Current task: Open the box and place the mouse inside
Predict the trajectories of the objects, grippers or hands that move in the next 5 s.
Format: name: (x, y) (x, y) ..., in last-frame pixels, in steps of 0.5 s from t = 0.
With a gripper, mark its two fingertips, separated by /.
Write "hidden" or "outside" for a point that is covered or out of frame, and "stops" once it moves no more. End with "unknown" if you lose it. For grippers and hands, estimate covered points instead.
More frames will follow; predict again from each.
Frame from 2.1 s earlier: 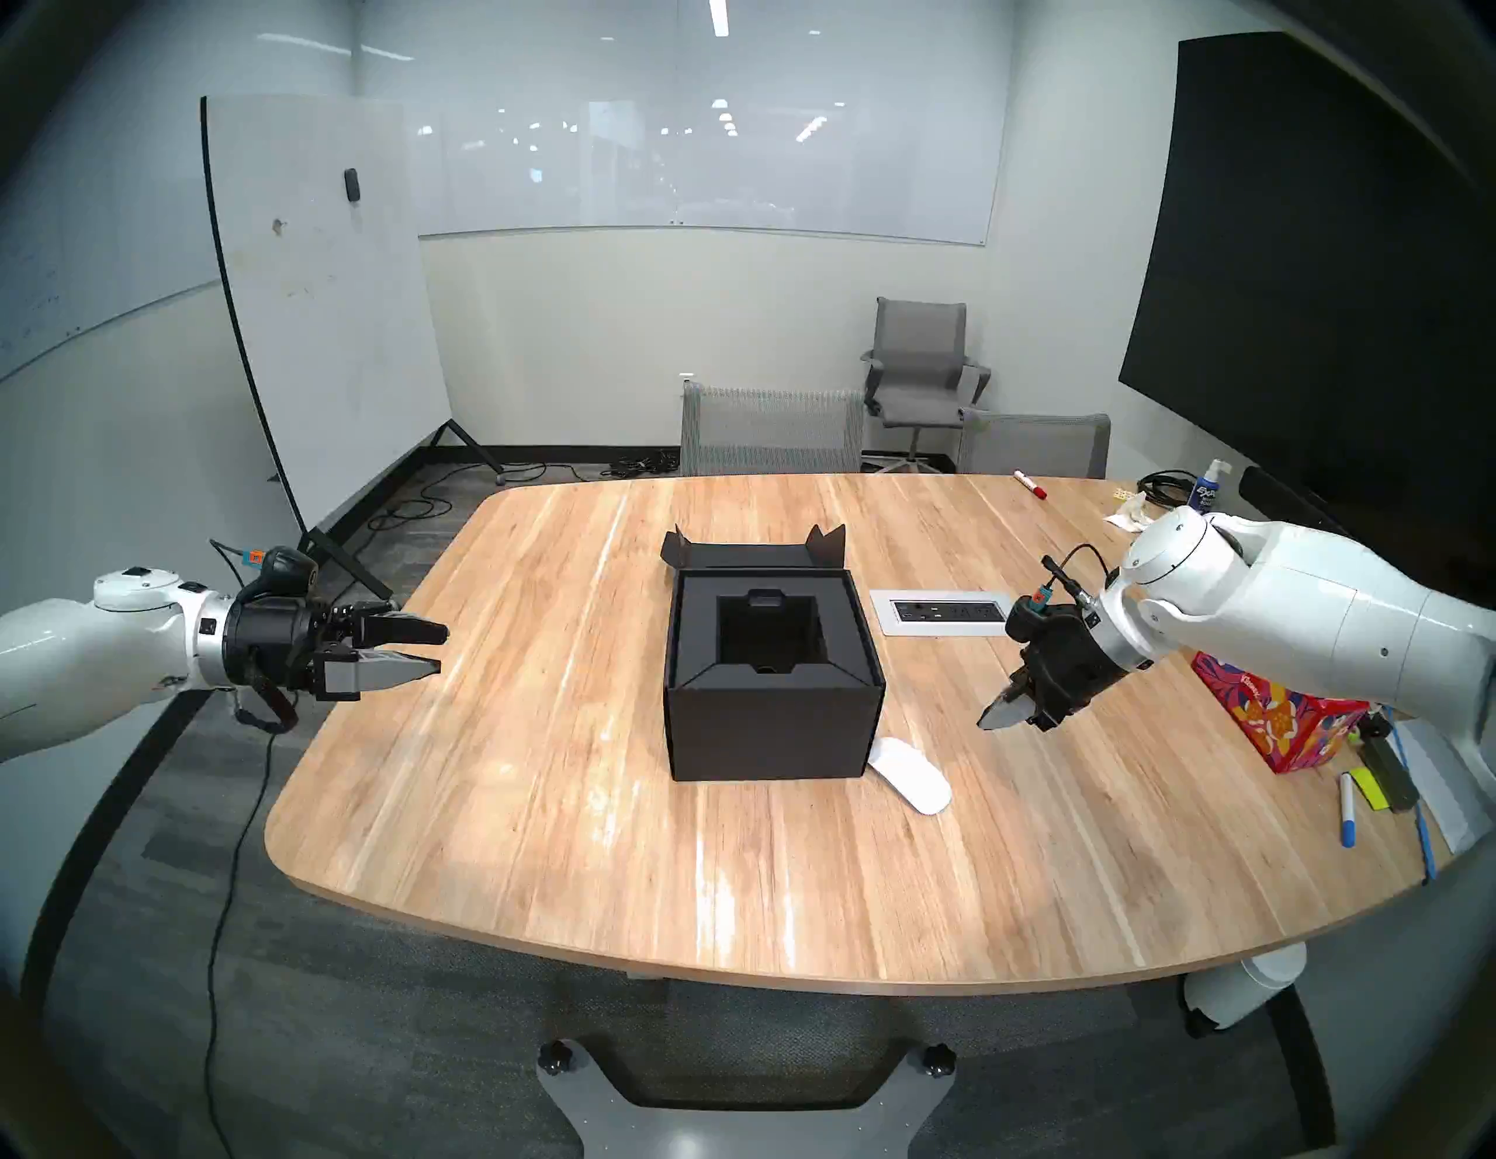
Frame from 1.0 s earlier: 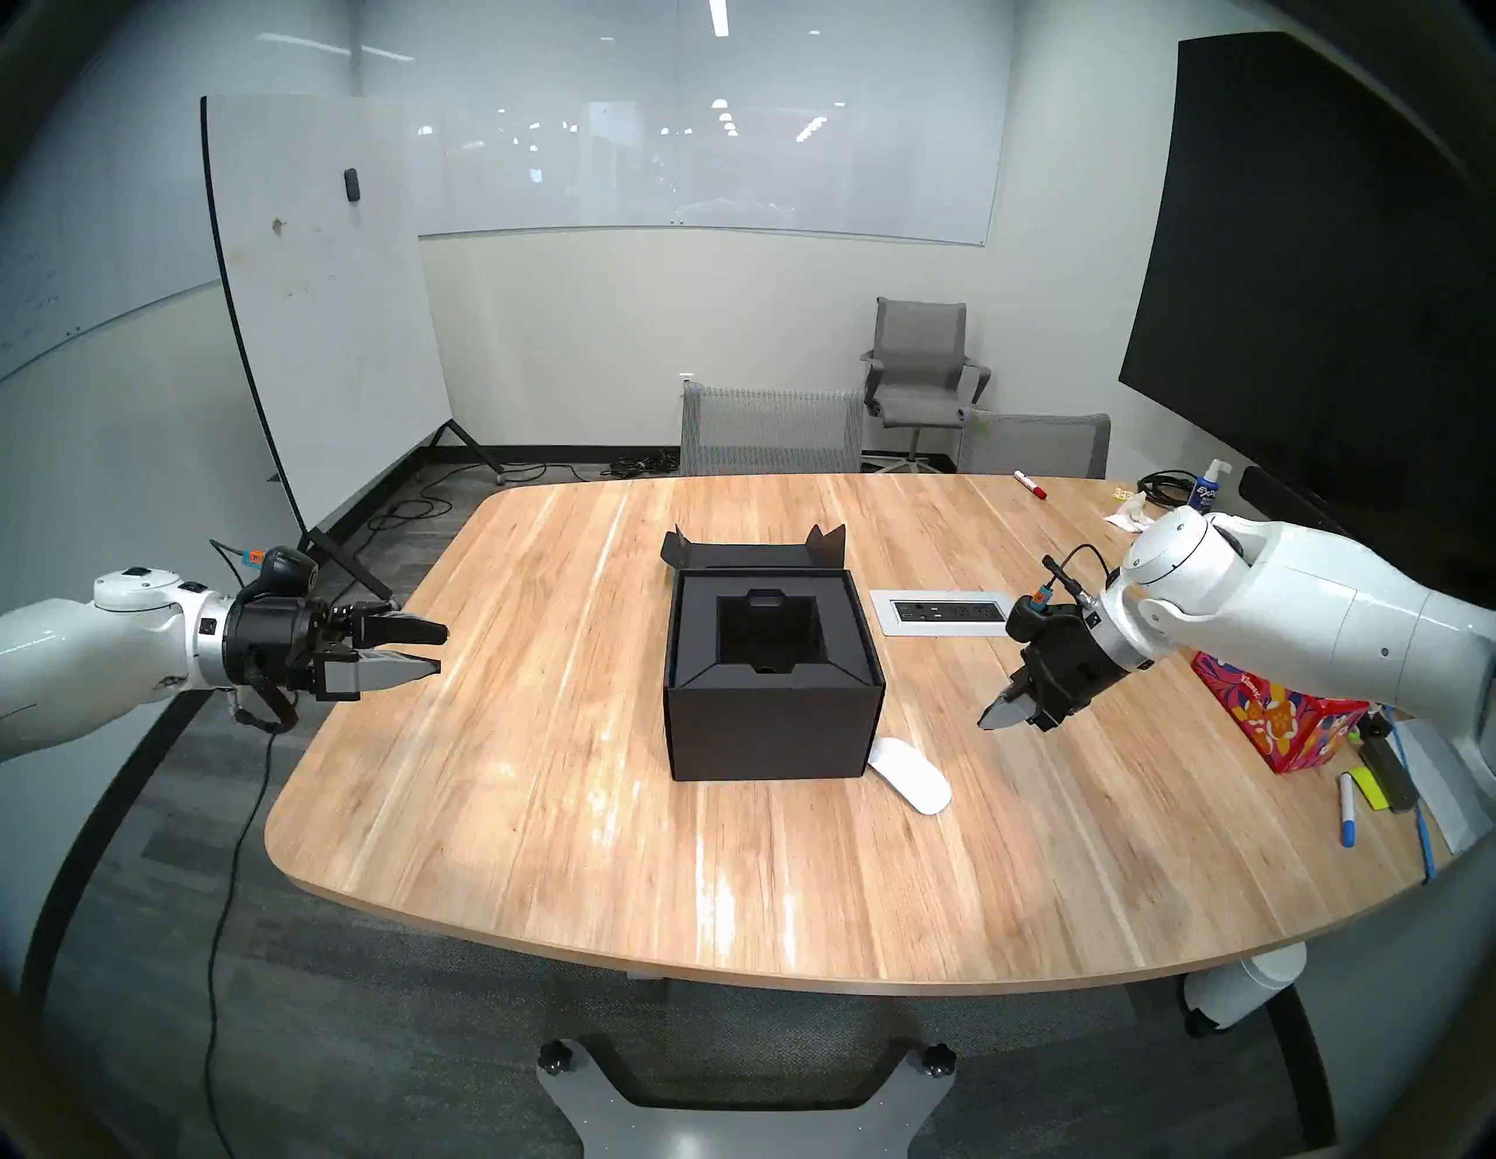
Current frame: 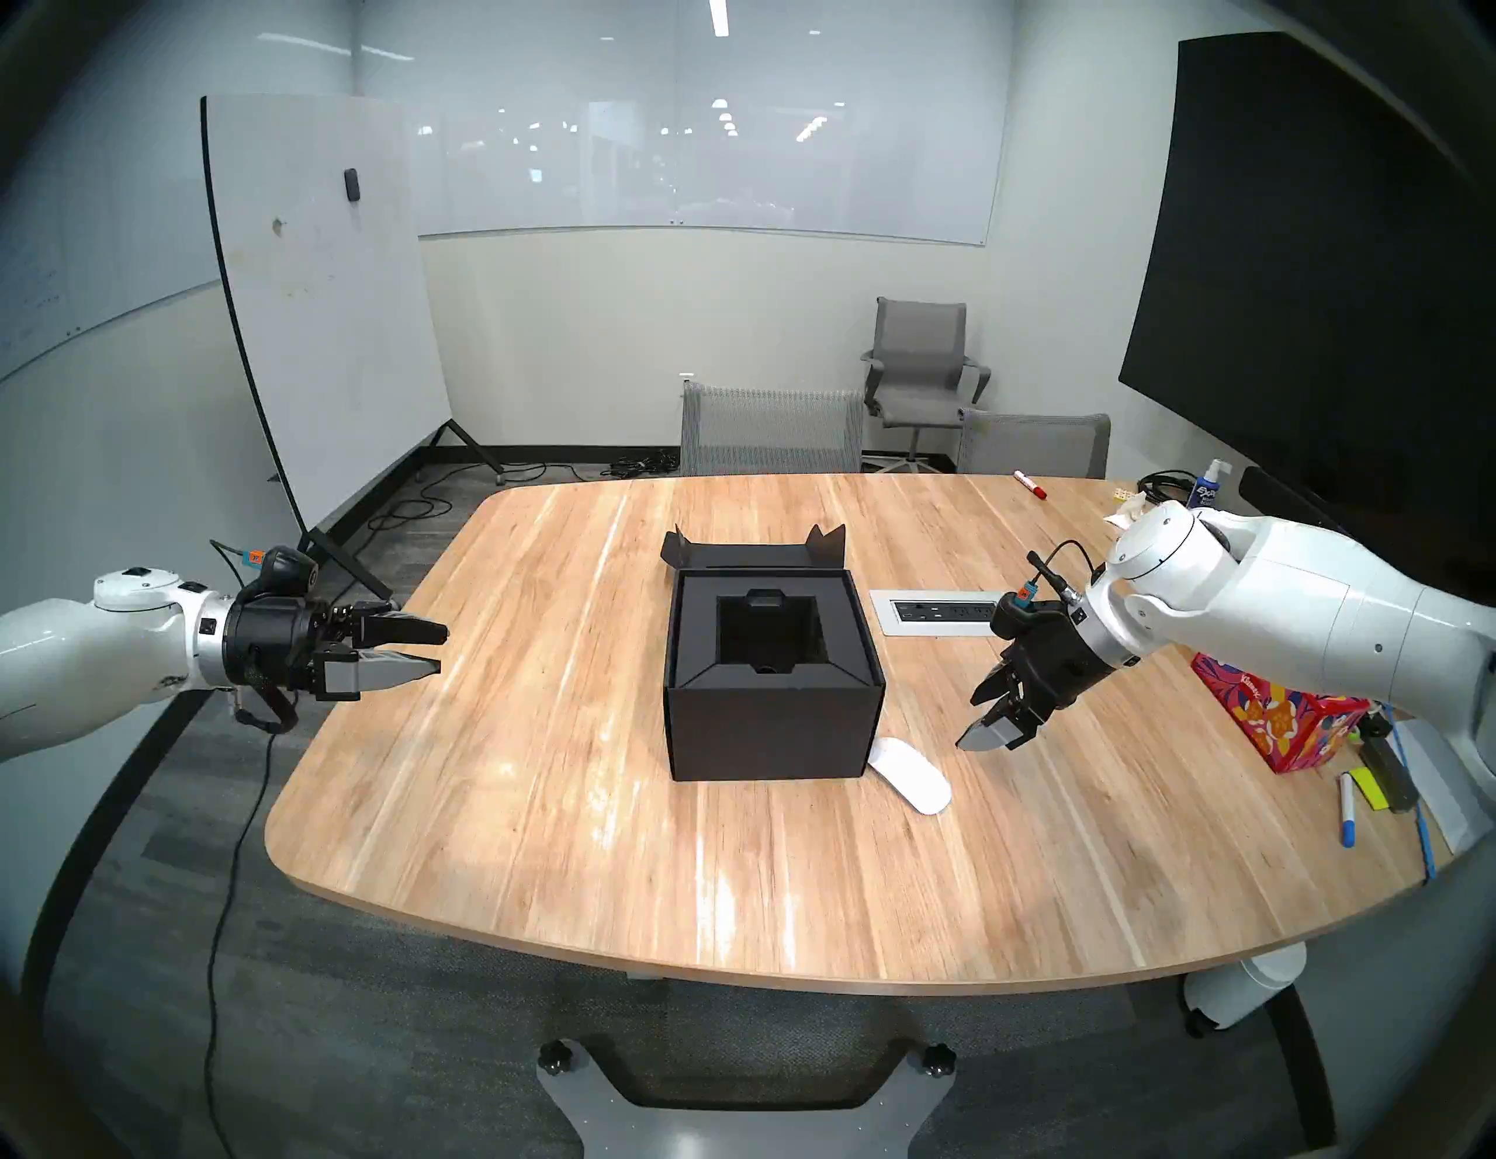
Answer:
robot's right gripper: (969, 719)/(966, 729) (956, 707)/(943, 748) (948, 715)/(932, 753) (937, 720)/(923, 757) (921, 728)/(907, 764) (917, 736)/(901, 771) (923, 744)/(904, 778) stops

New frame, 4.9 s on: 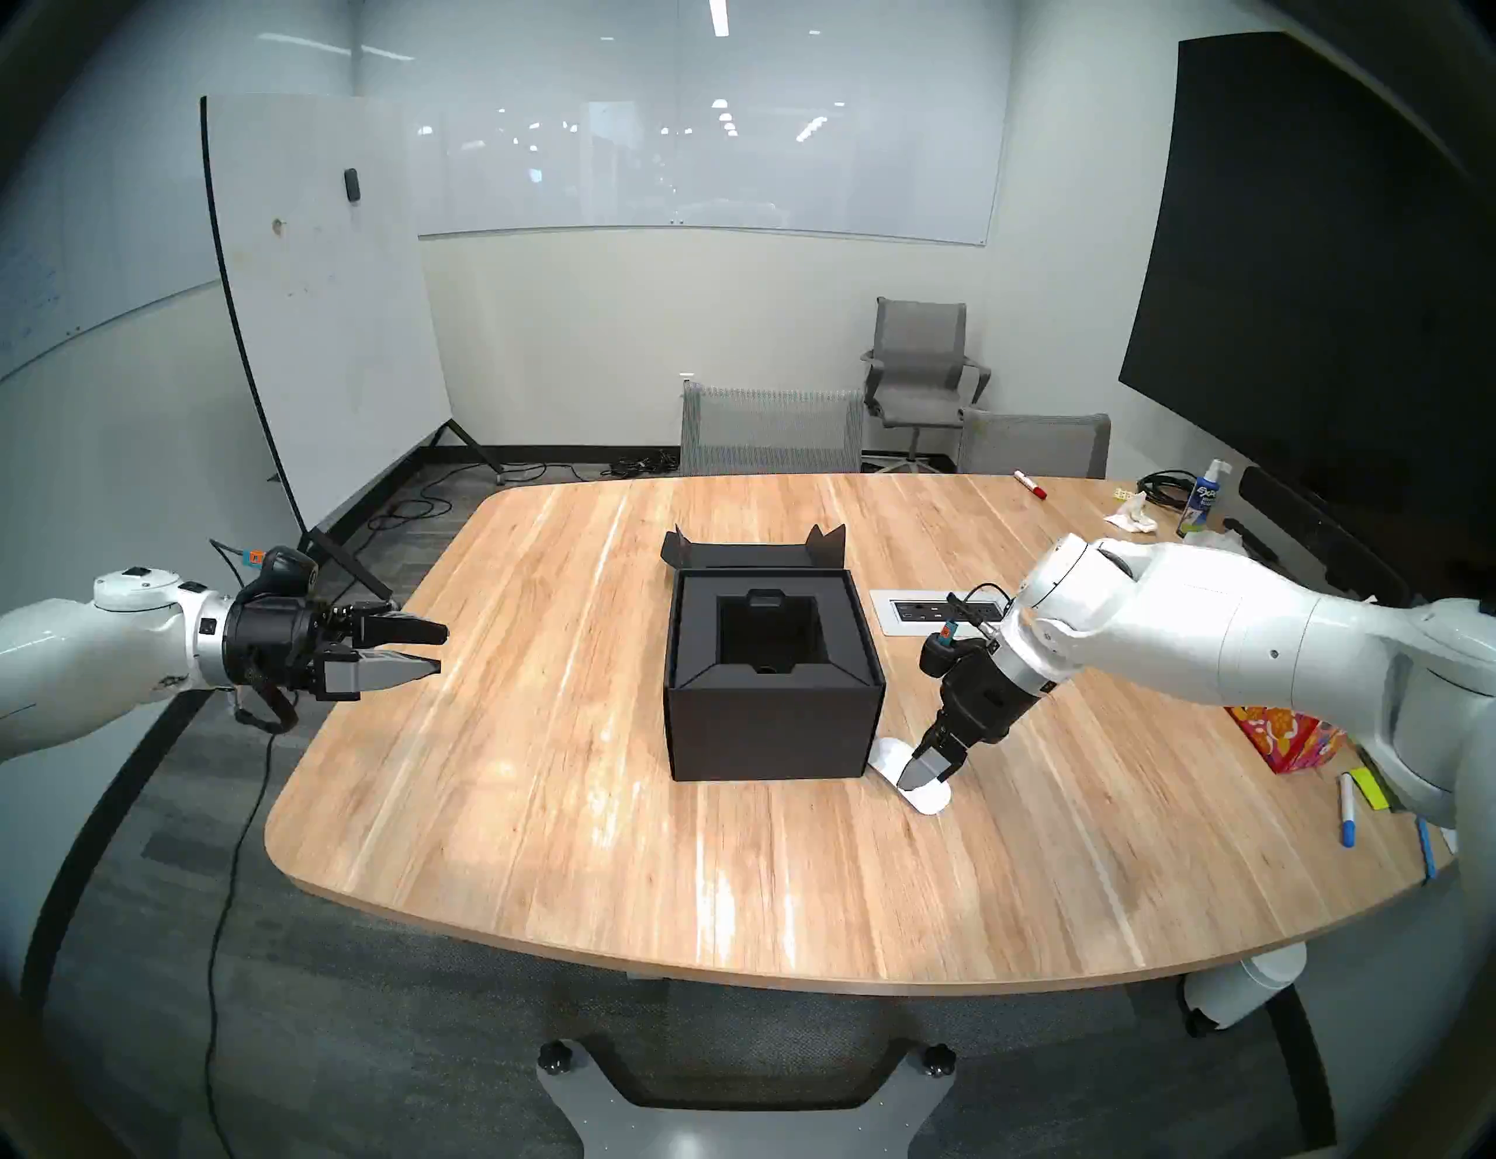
robot's right gripper: (921, 753)/(901, 786) (928, 761)/(909, 795) (934, 762)/(913, 797) (931, 746)/(908, 783) (907, 737)/(880, 780) (912, 755)/(882, 801) (920, 767)/(887, 814) (936, 756)/(898, 804) (944, 764)/(902, 811) (948, 757)/(906, 803) (944, 741)/(906, 786)

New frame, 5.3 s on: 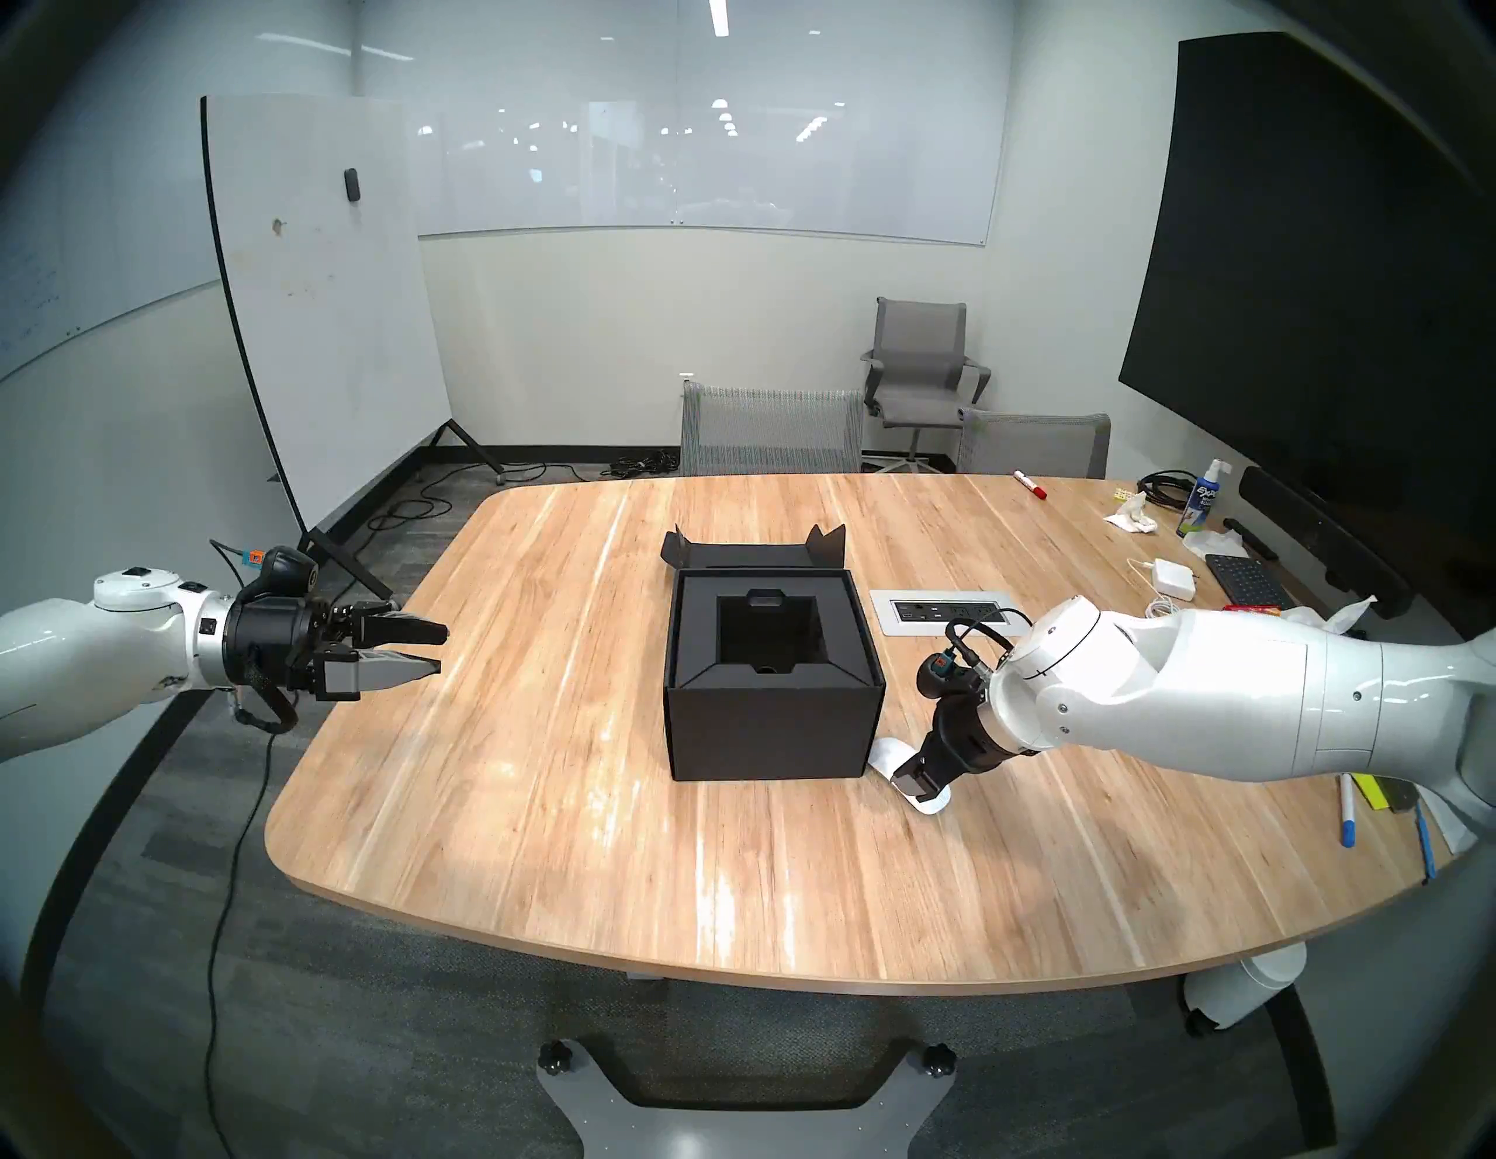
white computer mouse: (909, 776) (909, 776) (909, 776) (909, 776) (909, 776) (909, 776) (909, 776) (904, 780) (915, 780) (927, 744) (936, 698)
robot's right gripper: (934, 736)/(897, 780) (922, 743)/(886, 786) (919, 754)/(883, 795) (928, 756)/(891, 796) (929, 754)/(893, 793) (918, 756)/(883, 795) (916, 759)/(880, 798) (910, 771)/(892, 790) (922, 778)/(903, 798) (942, 748)/(924, 768) (951, 697)/(933, 718)

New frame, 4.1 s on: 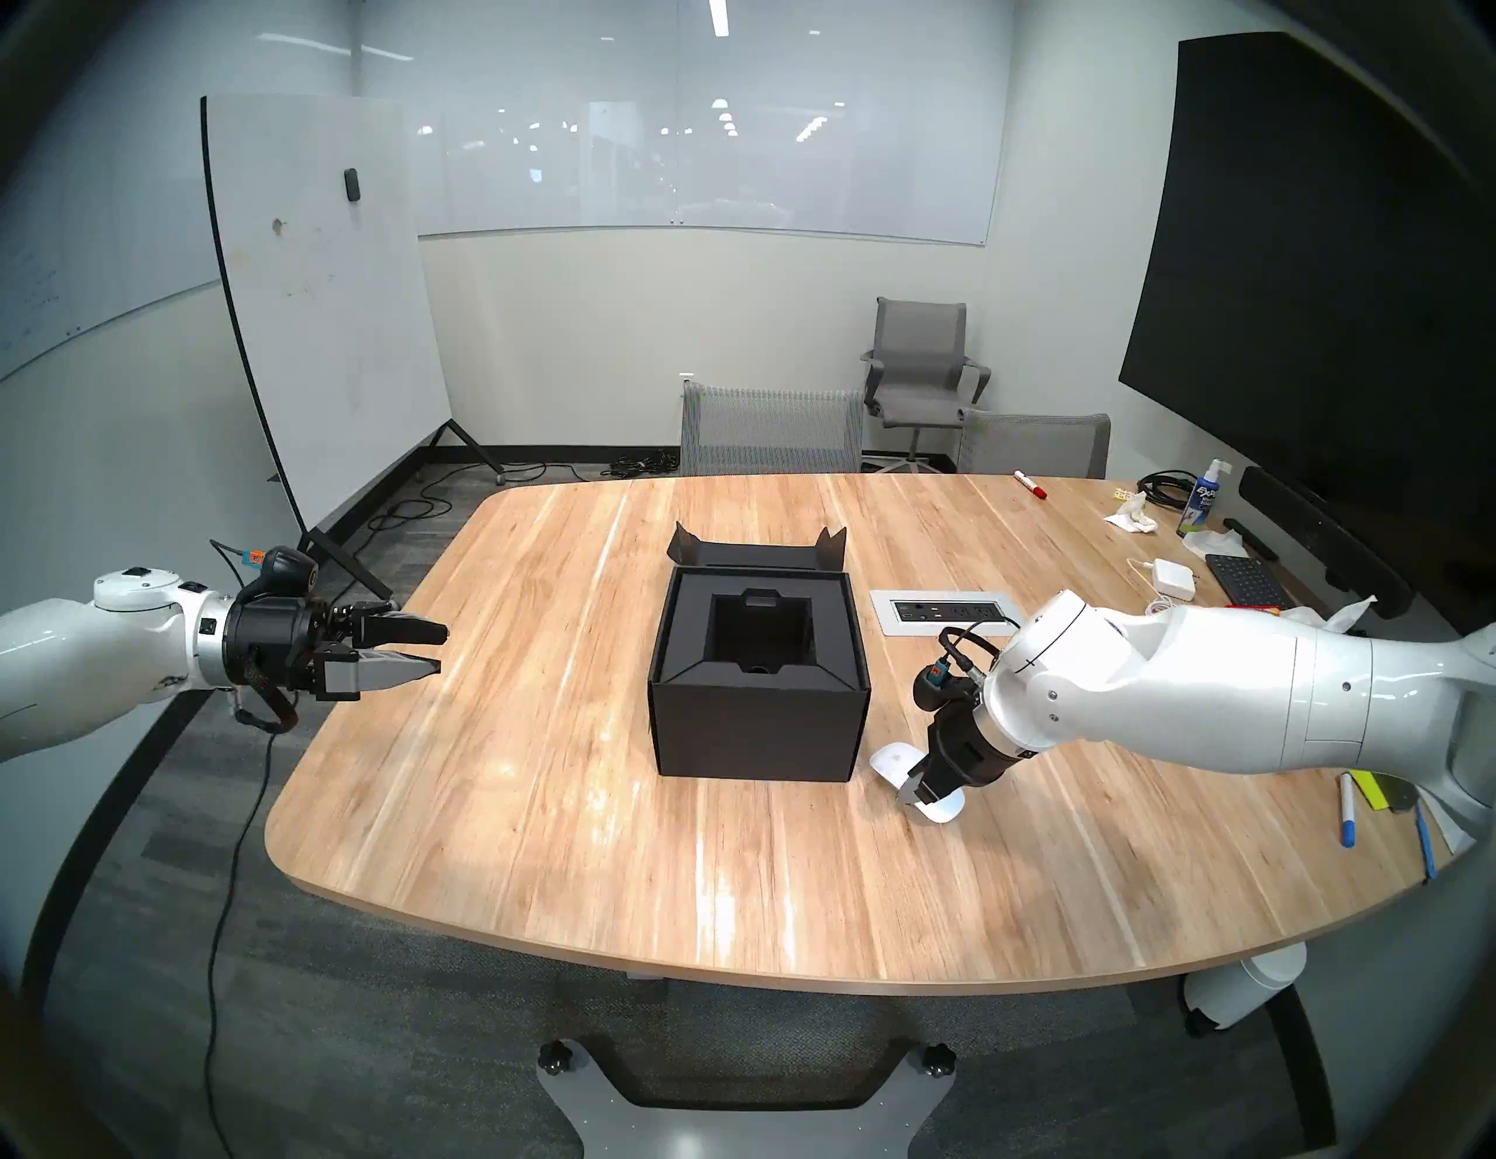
white computer mouse: (919, 780) (929, 735) (938, 689) (944, 647) (942, 618) (928, 598) (905, 579) (868, 573) (842, 567) (823, 561) (806, 556)
robot's right gripper: (925, 772)/(907, 792) (946, 741)/(928, 762) (953, 685)/(935, 706) (954, 632)/(936, 654) (951, 612)/(935, 634) (939, 587)/(925, 609) (913, 570)/(900, 593) (878, 562)/(866, 584) (851, 559)/(840, 582) (833, 551)/(823, 574) (815, 546)/(805, 568)

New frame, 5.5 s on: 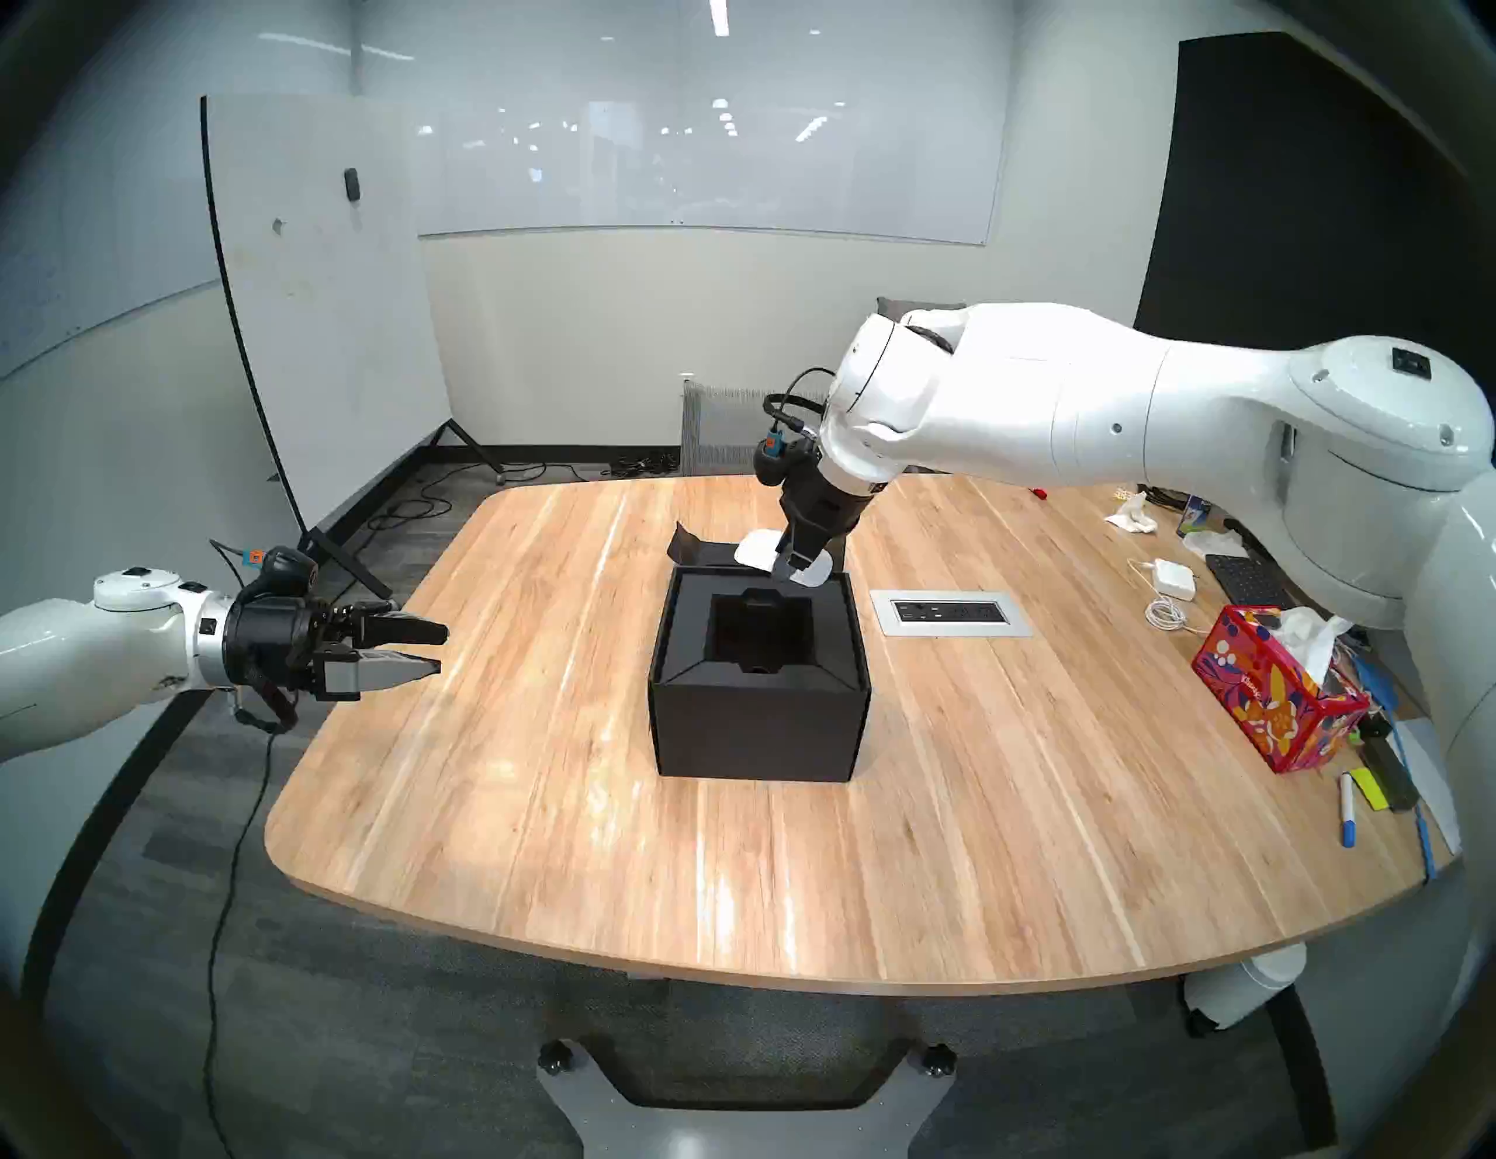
white computer mouse: (783, 556) (771, 565) (763, 574) (769, 579) (769, 577) (764, 581) (762, 591) (758, 607) (753, 631) stops
robot's right gripper: (793, 546)/(784, 568) (772, 552)/(764, 575) (771, 565)/(761, 587) (779, 569)/(769, 590) (776, 568)/(767, 589) (771, 570)/(763, 591) (768, 584)/(759, 603) (764, 592)/(755, 611) (768, 585)/(748, 630) (781, 579)/(760, 627) (800, 572)/(778, 622)

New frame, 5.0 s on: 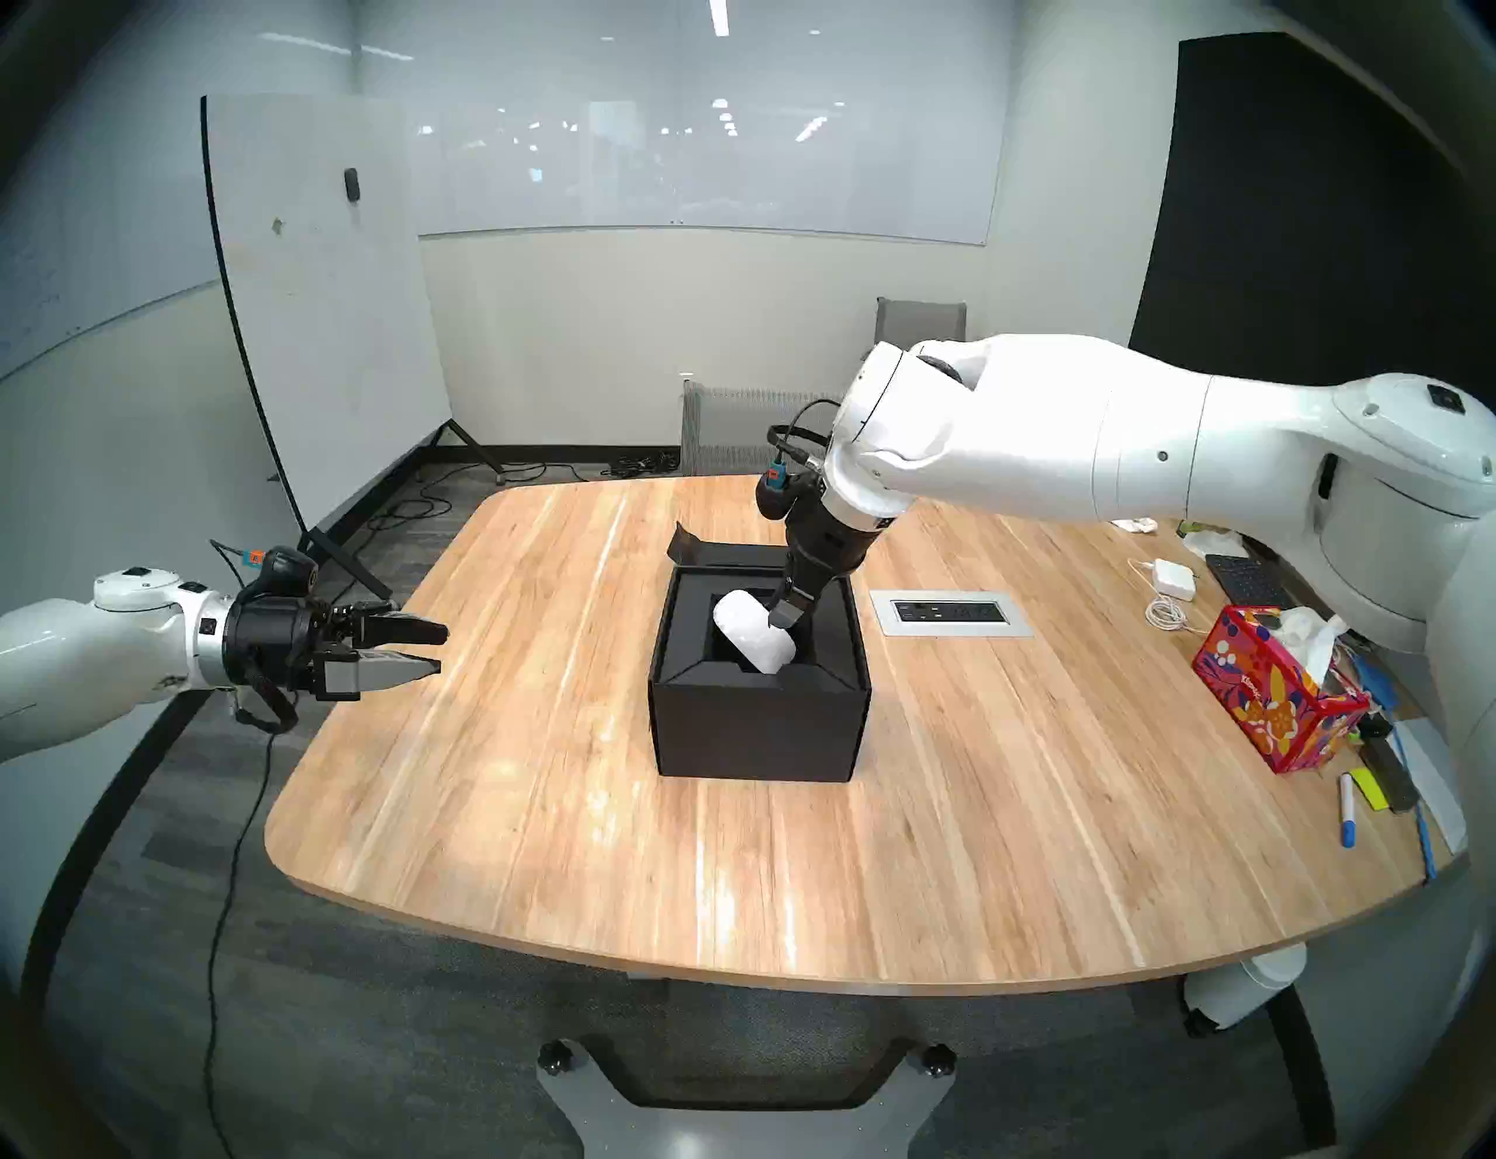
robot's right gripper: (800, 572)/(778, 622) (826, 569)/(801, 622) (836, 563)/(808, 620) (859, 570)/(826, 629) (899, 585)/(863, 645) (924, 618)/(884, 683) (973, 661)/(928, 727) (1013, 676)/(962, 739) (1024, 671)/(969, 730) (1014, 653)/(958, 710) (1003, 643)/(943, 694)

